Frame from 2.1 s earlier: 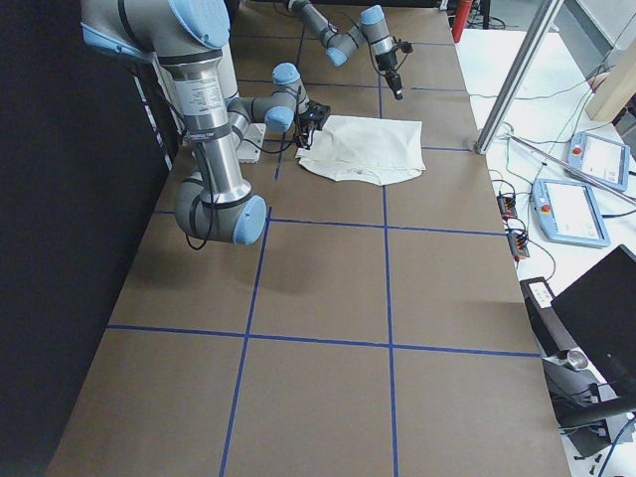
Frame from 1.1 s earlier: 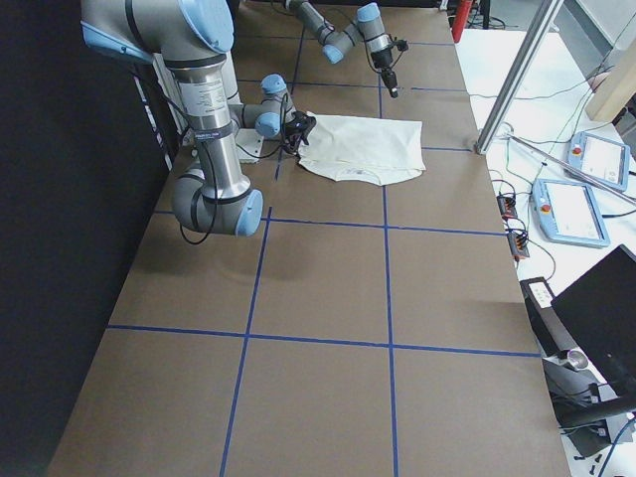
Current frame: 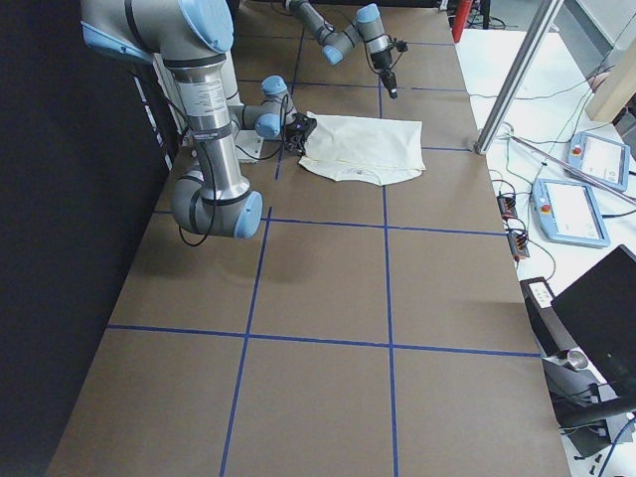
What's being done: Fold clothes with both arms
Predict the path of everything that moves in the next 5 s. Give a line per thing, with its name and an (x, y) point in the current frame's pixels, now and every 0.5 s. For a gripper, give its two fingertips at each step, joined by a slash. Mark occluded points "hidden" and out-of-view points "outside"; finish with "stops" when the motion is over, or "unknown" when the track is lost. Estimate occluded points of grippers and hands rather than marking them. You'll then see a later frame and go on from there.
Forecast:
robot's left gripper: (393, 99)/(395, 100) (392, 100)/(394, 101) (391, 101)/(393, 102) (390, 101)/(392, 102) (390, 101)/(392, 103) (390, 102)/(392, 103) (390, 102)/(392, 103) (390, 101)/(392, 103) (390, 101)/(392, 103) (375, 97)/(378, 98) (328, 97)/(331, 98)
robot's right gripper: (304, 153)/(304, 153) (306, 149)/(305, 150) (304, 157)/(304, 158) (303, 158)/(298, 164) (308, 158)/(301, 167) (310, 161)/(302, 171) (309, 163)/(301, 172) (307, 166)/(303, 171) (304, 165)/(304, 166) (302, 155)/(302, 156) (302, 154)/(302, 154)

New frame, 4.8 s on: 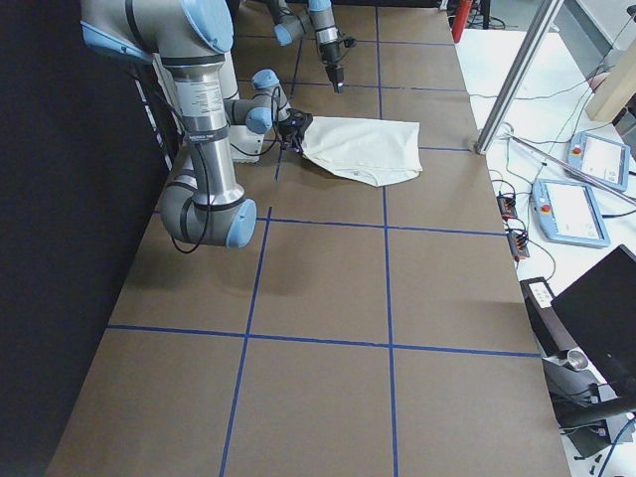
robot's left gripper: (344, 93)/(347, 94) (311, 105)/(314, 107) (303, 115)/(307, 117) (304, 116)/(307, 119) (305, 118)/(305, 119) (304, 113)/(304, 113) (303, 107)/(303, 107) (301, 89)/(301, 89) (334, 84)/(334, 84) (362, 89)/(362, 89) (373, 101)/(373, 101)
robot's right gripper: (302, 154)/(302, 154) (302, 154)/(302, 154) (302, 154)/(302, 154) (302, 154)/(302, 154) (302, 154)/(302, 154) (302, 154)/(302, 154) (301, 152)/(300, 152) (296, 134)/(296, 134) (327, 134)/(327, 134) (357, 147)/(356, 148) (369, 159)/(369, 159)

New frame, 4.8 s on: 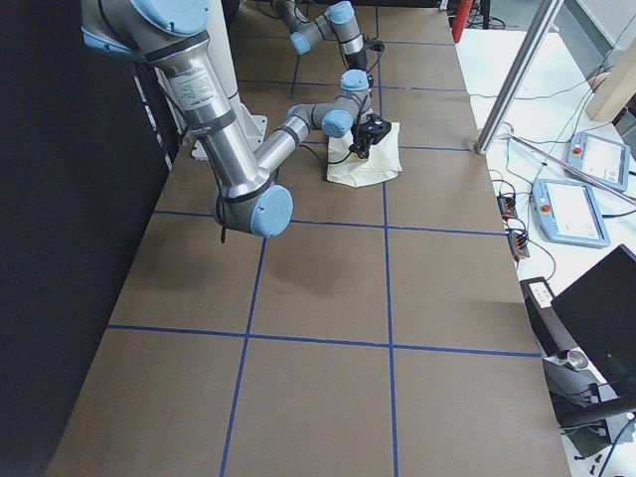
robot's left gripper: (369, 98)/(369, 98) (379, 107)/(379, 107) (387, 109)/(387, 109) (393, 115)/(393, 115) (403, 103)/(406, 104) (390, 107)/(390, 107) (366, 120)/(366, 120) (344, 125)/(344, 125) (334, 119)/(334, 119) (347, 115)/(347, 115) (351, 122)/(351, 122)
robot's right gripper: (366, 156)/(365, 156) (372, 164)/(372, 164) (381, 166)/(380, 167) (386, 169)/(385, 169) stops

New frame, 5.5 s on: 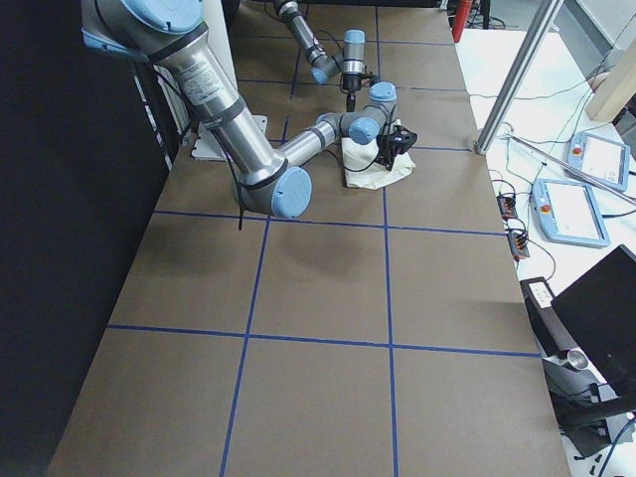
robot's left gripper: (349, 125)/(349, 125) (349, 126)/(349, 126) (356, 120)/(356, 120) (371, 102)/(371, 102) (381, 78)/(381, 78) (393, 40)/(393, 40) (393, 1)/(393, 2) outside outside outside/(352, 1) outside/(352, 1)
robot's right gripper: (391, 169)/(390, 170) (391, 169)/(391, 169) (394, 167)/(393, 169) (400, 168)/(391, 179) (398, 195)/(389, 217) (393, 250)/(392, 279) (375, 286)/(381, 319) (368, 293)/(374, 327) (364, 296)/(370, 330) stops

